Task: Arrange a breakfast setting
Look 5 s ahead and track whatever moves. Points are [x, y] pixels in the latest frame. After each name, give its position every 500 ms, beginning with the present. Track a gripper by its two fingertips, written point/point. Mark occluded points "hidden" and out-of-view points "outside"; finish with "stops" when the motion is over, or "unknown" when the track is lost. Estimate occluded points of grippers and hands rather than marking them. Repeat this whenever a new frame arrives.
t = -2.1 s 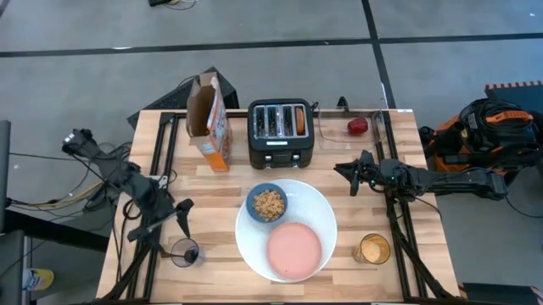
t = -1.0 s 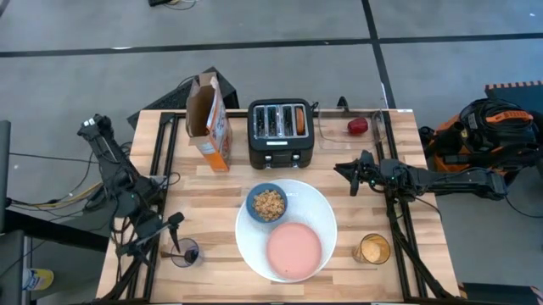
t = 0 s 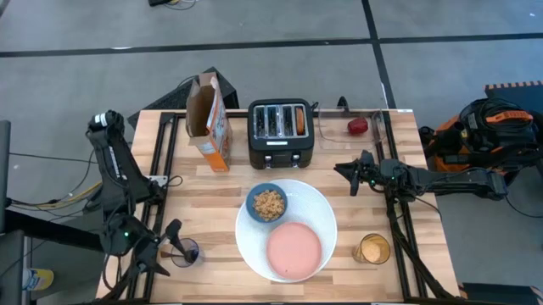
robot's left gripper: [187, 257]/[171, 274] [184, 261]/[172, 274] [179, 267]/[176, 270] [177, 269]/[177, 269] [180, 267]/[180, 267] [181, 266]/[181, 266] [182, 264]/[182, 264] [183, 262]/[181, 265] [176, 259]/[171, 265] [177, 256]/[173, 260] [176, 260]/[176, 260]

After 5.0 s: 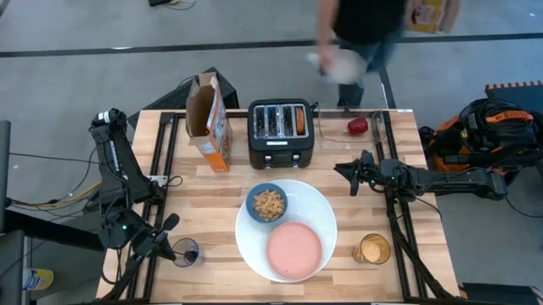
robot's left gripper: [176, 260]/[176, 260] [177, 258]/[177, 258] [178, 255]/[178, 255] [178, 255]/[178, 255] [179, 255]/[179, 255] [181, 251]/[177, 255] [178, 248]/[174, 252] [175, 250]/[175, 250] [175, 252]/[175, 252] [171, 249]/[171, 249] [161, 244]/[161, 244]

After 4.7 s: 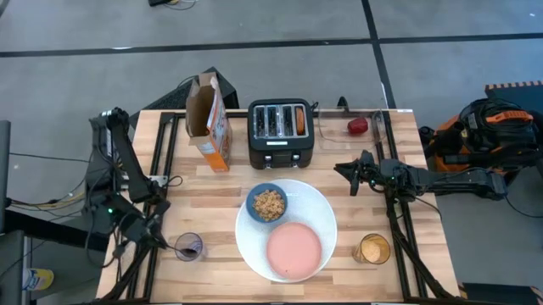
dark metal spoon: [179, 250] [171, 246] [194, 219] [216, 213] [227, 215] [233, 217] [238, 218] [241, 222] [243, 225] [242, 223] [241, 219]
robot's left gripper: [168, 248]/[168, 248] [157, 241]/[157, 241] [174, 221]/[174, 221] [208, 222]/[208, 222] [224, 228]/[224, 228] [237, 222]/[237, 222] [243, 222]/[243, 222] [246, 224]/[246, 225] [248, 229]/[248, 229] [246, 224]/[246, 224] [245, 222]/[245, 222]

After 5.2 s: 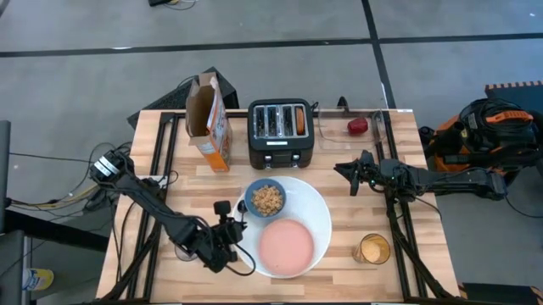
dark metal spoon: [242, 219] [242, 219] [242, 219] [243, 219] [244, 219] [242, 219] [238, 222] [235, 224] [231, 226] stops
robot's left gripper: [246, 223]/[246, 224] [247, 226]/[248, 228] [247, 228]/[248, 232] [247, 226]/[248, 232] [250, 229]/[251, 235] [249, 233]/[250, 241] [249, 238]/[250, 248] [247, 239]/[248, 251] [247, 241]/[248, 253] [254, 230]/[257, 244] [271, 224]/[272, 239]

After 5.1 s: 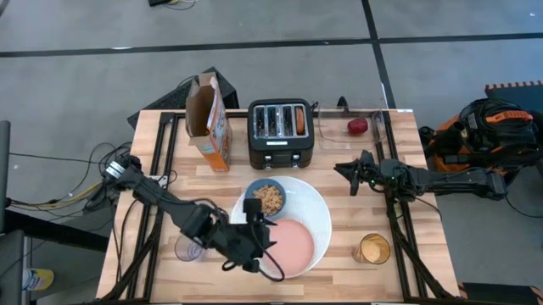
robot's left gripper: [275, 224]/[275, 239] [294, 209]/[291, 225] [274, 161]/[274, 177] [219, 141]/[223, 156] [217, 156]/[221, 170] [221, 166]/[224, 178] stops
robot's right gripper: [334, 168]/[336, 165] [334, 168]/[336, 165] [334, 165]/[335, 163] [336, 156]/[337, 156] [341, 147]/[341, 147] [347, 130]/[348, 128] [329, 116]/[334, 110] [304, 104]/[313, 101] [293, 108]/[303, 106] [292, 117]/[303, 114] [294, 119]/[302, 117]

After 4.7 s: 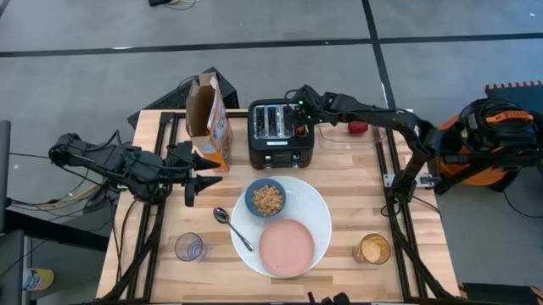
slice of toast: [300, 121] [300, 121] [300, 120] [300, 114] [306, 107] [319, 111] [322, 141] [311, 189] [297, 227] [289, 247] [285, 256]
robot's left gripper: [221, 166]/[223, 178] [221, 167]/[222, 179] [220, 168]/[222, 180] [220, 168]/[222, 180] [220, 169]/[221, 181] [220, 170]/[221, 182] [220, 170]/[221, 183] [220, 170]/[221, 183] [220, 171]/[221, 184] [222, 194]/[218, 207] [215, 198]/[209, 211]
robot's right gripper: [293, 119]/[304, 116] [296, 118]/[301, 117] [297, 117]/[301, 117] [300, 106]/[303, 106] [305, 99]/[308, 97] [328, 102]/[332, 101] [326, 129]/[328, 128] [315, 181]/[317, 179] [299, 220]/[300, 218] [291, 240]/[292, 238] [286, 248]/[287, 247]

